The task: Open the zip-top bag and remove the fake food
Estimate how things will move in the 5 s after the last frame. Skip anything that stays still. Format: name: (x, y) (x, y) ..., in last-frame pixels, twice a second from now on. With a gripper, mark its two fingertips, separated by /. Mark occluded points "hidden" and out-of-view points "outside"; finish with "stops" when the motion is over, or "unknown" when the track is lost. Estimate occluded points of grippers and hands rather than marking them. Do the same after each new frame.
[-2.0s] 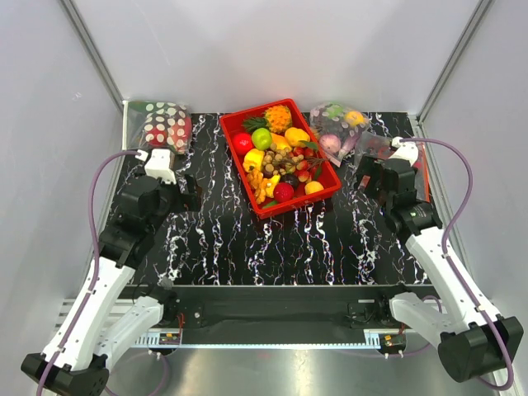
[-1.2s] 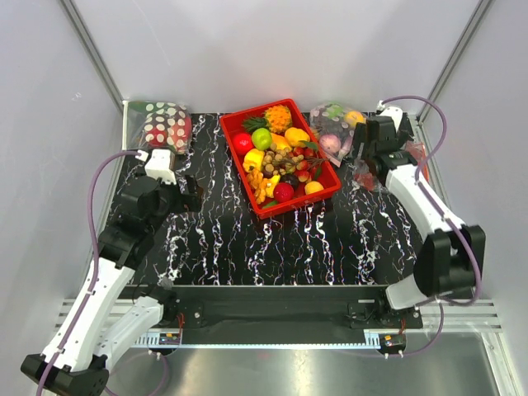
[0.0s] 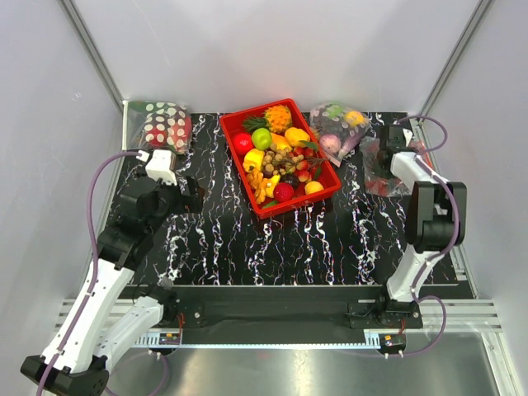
clear zip-top bag with orange zipper: (396, 167) (396, 196) (376, 210) (349, 228) (332, 245) (331, 241) (332, 240) (331, 240) (330, 240) (330, 240) (325, 242)
red toy lobster: (399, 167) (394, 198) (376, 211) (352, 223) (330, 233) (329, 235) (331, 236) (330, 236) (329, 236) (329, 236) (324, 239)
red toy chili pepper: hidden (404, 221) (386, 234) (355, 245) (321, 259) (320, 260) (321, 260) (321, 260) hidden (320, 262) (315, 264)
robot's left gripper: (173, 186)/(204, 189) (184, 183)/(213, 185) (248, 193)/(271, 202) (261, 203)/(285, 215) (267, 216)/(291, 230) (276, 241)/(298, 257) (293, 257)/(313, 275) (326, 256)/(342, 281) (325, 262)/(338, 291) (308, 258)/(323, 285) (299, 252)/(316, 278)
robot's right gripper: (382, 175)/(382, 175) (389, 175)/(389, 175) (371, 181)/(371, 181) (327, 199)/(327, 199) (291, 206)/(303, 207) (332, 195)/(356, 203) (336, 217)/(358, 228) (345, 229)/(345, 229) (343, 221)/(343, 221) (337, 224)/(360, 234) (329, 232)/(352, 243)

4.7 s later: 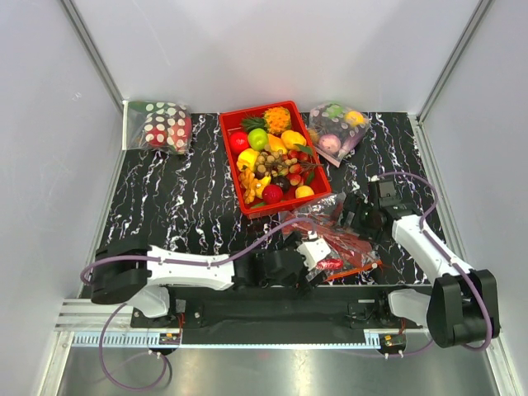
clear zip-top bag with orange zipper: (330, 240) (322, 243) (314, 246) (311, 247) (307, 247) (301, 246) (297, 244) (291, 248) (282, 245) (273, 243) (267, 246)
red toy lobster: (328, 236) (320, 242) (314, 247) (310, 249) (306, 247) (301, 243) (297, 242) (291, 240) (289, 237) (281, 241) (272, 247)
red toy chili pepper: (320, 262) (311, 265) (304, 267) (299, 267) (290, 263) (277, 256) (272, 254) (265, 250) hidden hidden (254, 268)
robot's left gripper: (301, 253)/(318, 279) (299, 252)/(316, 279) (291, 252)/(308, 278) (286, 254)/(303, 280) (295, 256)/(310, 285) (307, 262)/(317, 294) (306, 255)/(313, 275) (303, 261)/(303, 261) (291, 253)/(291, 253) (275, 229)/(275, 229) (270, 230)/(270, 230)
robot's right gripper: (335, 226)/(358, 237) (325, 234)/(347, 245) (314, 248)/(336, 254) (315, 255)/(325, 256) (320, 255)/(320, 255) (311, 249)/(311, 249) (307, 248)/(307, 248) (297, 238)/(311, 239) (309, 197)/(333, 200) (311, 200)/(330, 191) (309, 215)/(322, 195)

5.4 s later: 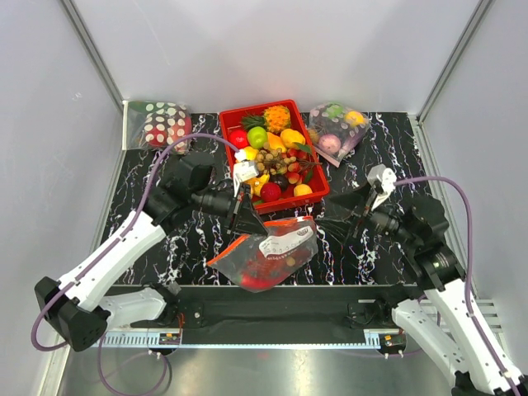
clear zip-top bag with orange zipper: (266, 252) (262, 249) (263, 248) (267, 250) (291, 244) (294, 241) (296, 245) (298, 248) (297, 252) (293, 244) (290, 227)
red toy lobster: (272, 252) (268, 250) (268, 248) (272, 248) (299, 238) (302, 239) (303, 244) (304, 246) (303, 253) (297, 246) (293, 231)
red toy chili pepper: (258, 281) (250, 280) (252, 277) (259, 279) (298, 264) (299, 265) (301, 269) (302, 273) (301, 280) (293, 272) (283, 254)
robot's left gripper: (268, 232)/(268, 232) (267, 233)/(267, 233) (270, 232)/(270, 232) (271, 230)/(271, 233) (281, 208)/(288, 224) (290, 199)/(300, 218) (299, 196)/(306, 210) (306, 208)/(307, 210) (305, 214)/(306, 215) (296, 215)/(297, 217) (287, 216)/(288, 217)
robot's right gripper: (315, 218)/(328, 198) (309, 222)/(315, 207) (306, 222)/(309, 207) (303, 217)/(303, 217) (300, 212)/(300, 212) (300, 205)/(300, 205) (301, 209)/(301, 209) (303, 212)/(303, 212) (307, 213)/(307, 213) (312, 203)/(312, 203) (315, 184)/(315, 184)

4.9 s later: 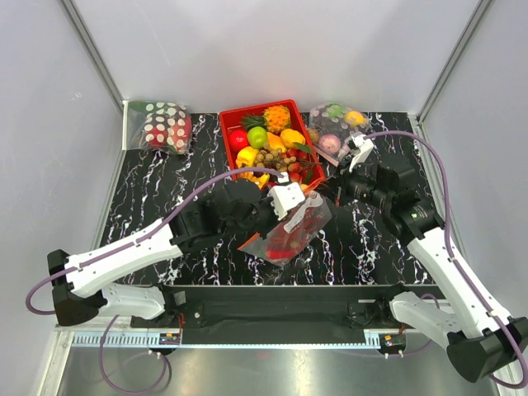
clear zip-top bag with orange zipper: (289, 227) (299, 223) (309, 214) (309, 214) (303, 223) (306, 228) stops
red toy lobster: (292, 231) (298, 228) (307, 220) (309, 216) (302, 220) (303, 223) (303, 223) (301, 222) (298, 222) stops
red toy chili pepper: (282, 253) (291, 256) (299, 248) (301, 249) (308, 252) (323, 251) (323, 251) (323, 251) (323, 252) (326, 252) (328, 250)
robot's left gripper: (288, 215)/(289, 217) (286, 217)/(287, 218) (286, 217)/(287, 218) (288, 220)/(288, 222) (294, 233)/(295, 234) (295, 234)/(296, 235) (295, 234)/(296, 235) (283, 220)/(292, 233) (241, 199)/(261, 205) (256, 200)/(274, 204) (261, 212)/(265, 214)
robot's right gripper: (315, 185)/(315, 185) (323, 177)/(323, 177) (337, 166)/(337, 166) (340, 166)/(343, 167) (343, 175)/(356, 179) (305, 197)/(317, 197) (286, 212)/(298, 210) (293, 209)/(293, 209) (296, 212)/(296, 212) (297, 214)/(297, 214) (308, 211)/(308, 211)

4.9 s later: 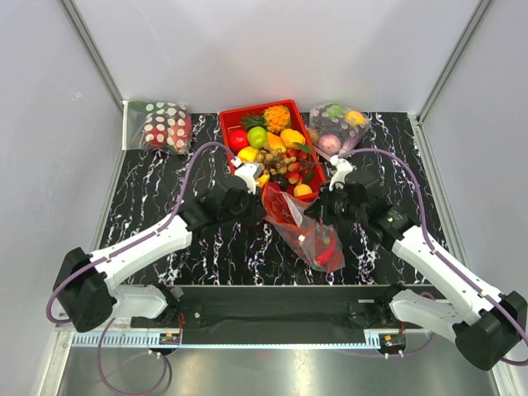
clear zip-top bag with orange zipper: (304, 229) (304, 229) (304, 233) (306, 233) (306, 234) (307, 237) (309, 239) (312, 242) (307, 241) (302, 241) (299, 243)
red toy lobster: (297, 224) (297, 224) (294, 228) (297, 231) (297, 231) (298, 233) (298, 235) (301, 238) (294, 234) (289, 233) (284, 236)
robot's left gripper: (261, 212)/(266, 213) (256, 217)/(260, 219) (260, 202)/(270, 205) (265, 216)/(274, 218) (257, 223)/(268, 226) (254, 227)/(270, 229) (263, 223)/(275, 224) (272, 222)/(276, 223) (264, 223)/(268, 224) (257, 221)/(260, 221) (253, 223)/(257, 223)
robot's right gripper: (305, 212)/(305, 212) (312, 206)/(312, 206) (297, 215)/(297, 215) (293, 215)/(293, 215) (292, 215)/(292, 215) (290, 219)/(290, 219) (286, 221)/(286, 221) (287, 225)/(287, 225) (296, 219)/(296, 219) (301, 219)/(309, 218) (310, 202)/(333, 203)

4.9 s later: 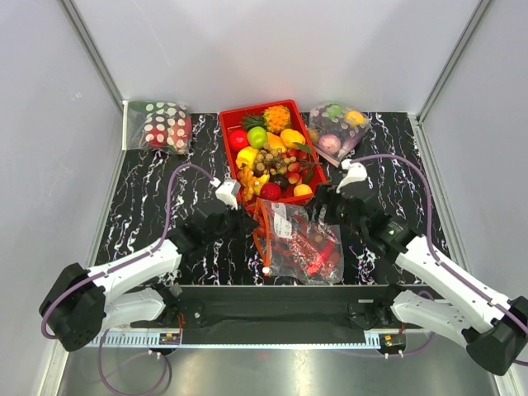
red toy lobster: (285, 237) (280, 235) (273, 233) (269, 232) (267, 232) (265, 232) (264, 232) (264, 232) (263, 230) (257, 229) (252, 226)
red toy chili pepper: (321, 257) (316, 254) (312, 251) (308, 250) (306, 250) (303, 250) (303, 249) (303, 249) (302, 250) (300, 251) (300, 246)
robot's left gripper: (254, 223)/(257, 223) (249, 221)/(252, 221) (240, 220)/(243, 220) (234, 222)/(238, 222) (232, 223)/(236, 223) (230, 221)/(233, 221) (231, 221)/(235, 221) (232, 221)/(236, 221) (232, 220)/(235, 220) (226, 221)/(229, 222) (221, 221)/(225, 221)
robot's right gripper: (306, 206)/(329, 205) (315, 215)/(335, 218) (316, 221)/(336, 226) (320, 224)/(340, 230) (322, 225)/(330, 228) (328, 213)/(346, 221) (317, 204)/(334, 211) (319, 216)/(337, 222) (327, 219)/(327, 219) (330, 215)/(330, 215) (335, 214)/(335, 214)

